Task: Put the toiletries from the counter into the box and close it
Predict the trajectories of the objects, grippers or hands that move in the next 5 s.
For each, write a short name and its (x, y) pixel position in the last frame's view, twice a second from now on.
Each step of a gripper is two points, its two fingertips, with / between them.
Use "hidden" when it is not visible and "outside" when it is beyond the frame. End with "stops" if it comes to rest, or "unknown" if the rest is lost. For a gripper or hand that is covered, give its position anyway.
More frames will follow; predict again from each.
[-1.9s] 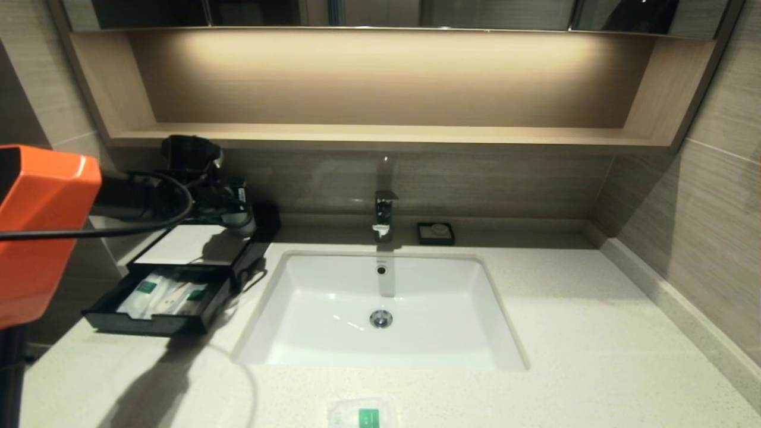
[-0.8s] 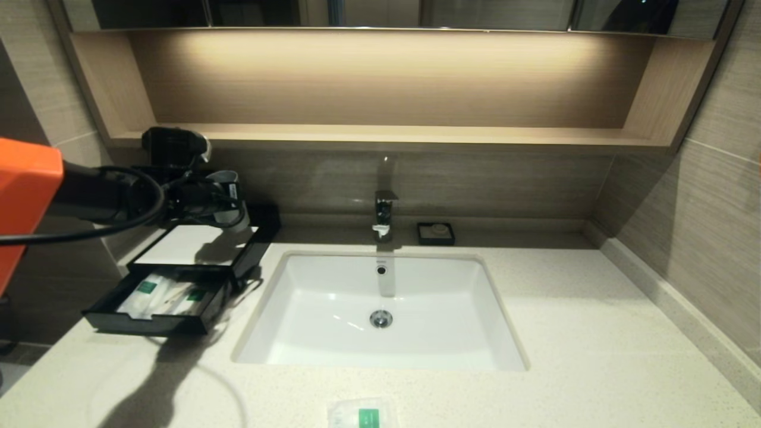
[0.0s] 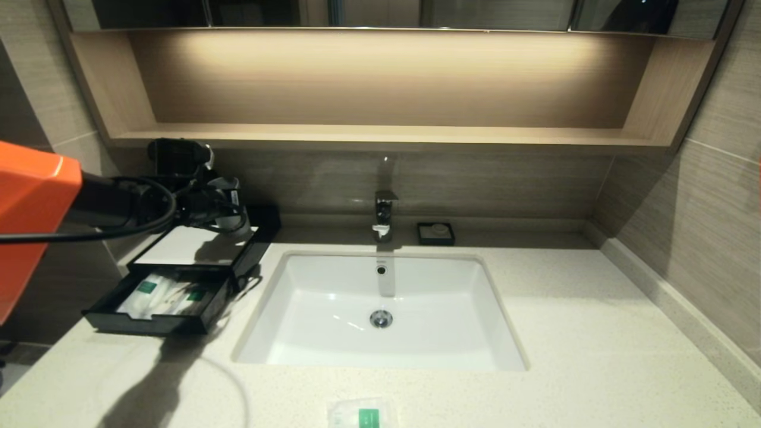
robot's left gripper: (212, 204)/(241, 202) (212, 208)/(241, 206) (211, 211)/(245, 208) (205, 211)/(248, 208) (192, 208)/(241, 204) (171, 217)/(226, 211) (186, 234)/(210, 231) (219, 240)/(221, 240) (224, 242)/(226, 242) (209, 244)/(230, 242) (200, 241)/(241, 237)

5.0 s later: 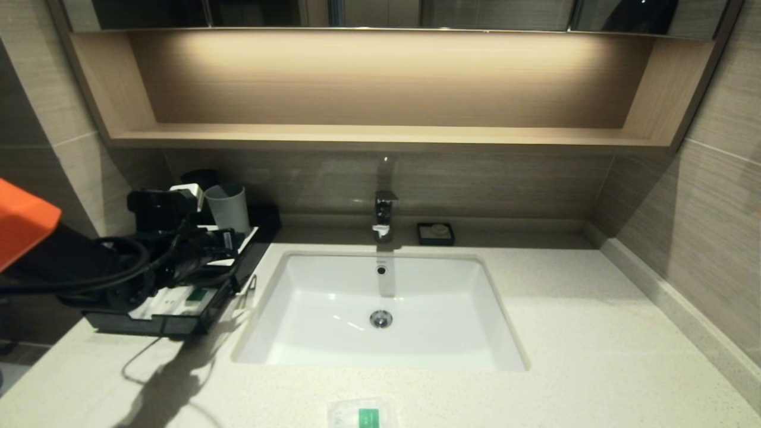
robot's left gripper: (200, 241)/(241, 237) (196, 238)/(243, 233) (197, 233)/(246, 228) (201, 235)/(250, 230) (202, 237)/(250, 233) (203, 238)/(251, 233) (209, 234)/(245, 230) (227, 233)/(228, 233) (226, 232)/(227, 232) (221, 231)/(222, 231) (211, 221)/(212, 221)

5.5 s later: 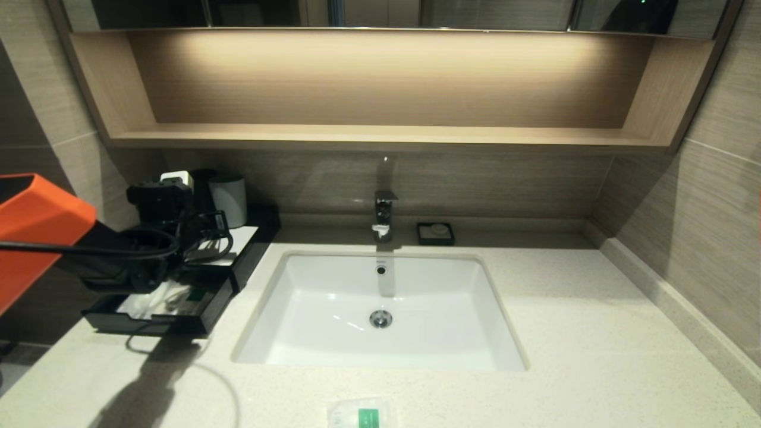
robot's left gripper: (207, 218)/(208, 217) (202, 215)/(203, 215) (200, 208)/(201, 208) (210, 206)/(211, 206) (215, 214)/(216, 214) (218, 211)/(219, 211) (223, 210)/(224, 210) stops

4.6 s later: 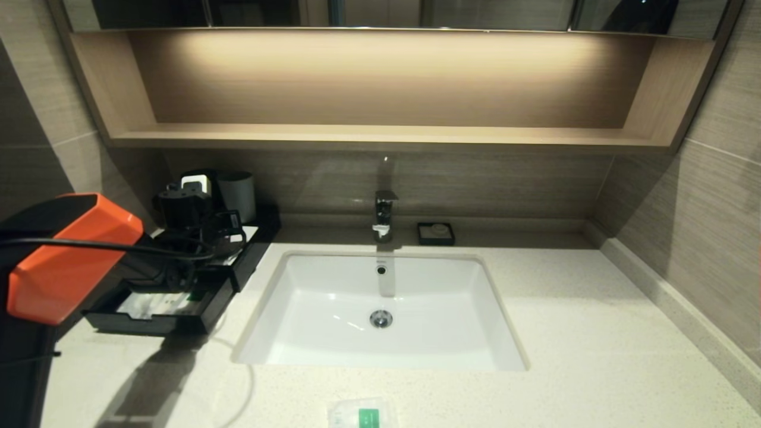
robot's left gripper: (221, 212)/(222, 212) (226, 212)/(227, 212) (231, 211)/(232, 211) (233, 211)/(234, 211) (233, 210)/(234, 209) (233, 209)/(235, 209) (231, 209)/(232, 209) (224, 207)/(225, 207) (211, 212)/(212, 212) (197, 226)/(198, 225) (198, 230)/(200, 230)

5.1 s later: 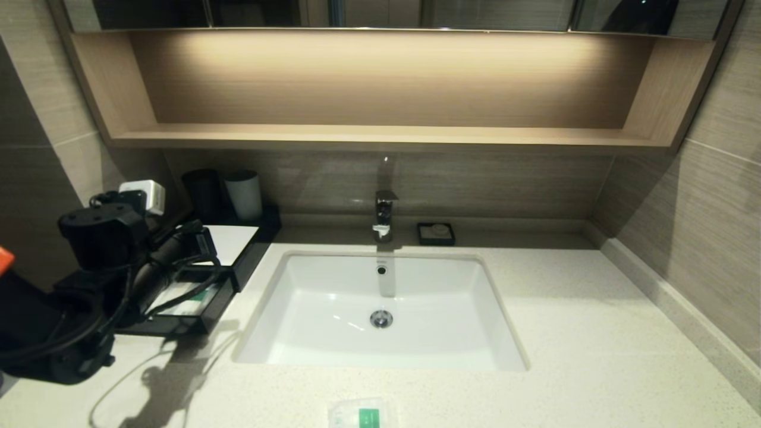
robot's left gripper: (196, 225)/(198, 225) (212, 221)/(214, 220) (218, 227)/(220, 227) (228, 242)/(230, 242) (243, 263)/(245, 263) (246, 280)/(248, 280) (266, 321)/(268, 320) (281, 354)/(298, 353) (271, 373)/(322, 379) (273, 366)/(336, 380) (299, 358)/(365, 389)

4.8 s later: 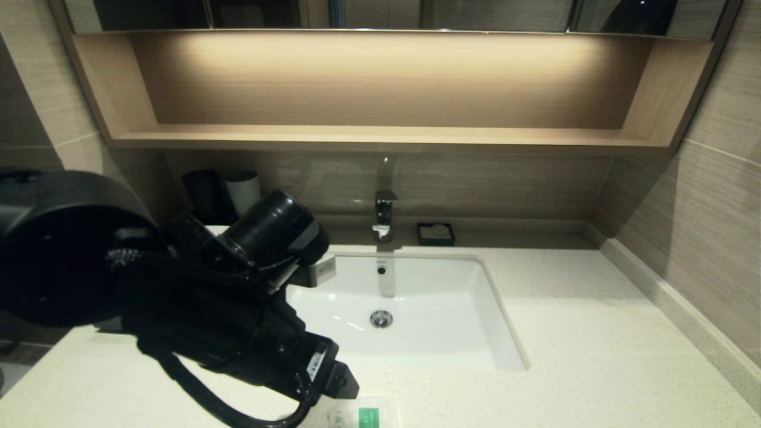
robot's left gripper: (287, 362)/(354, 389) (309, 358)/(372, 396) (313, 364)/(375, 403) (315, 368)/(376, 408) (319, 371)/(379, 416) (331, 368)/(388, 417) (335, 364)/(391, 412) (336, 365)/(392, 411) (336, 368)/(393, 412) (334, 373)/(392, 414) (331, 377)/(389, 417)

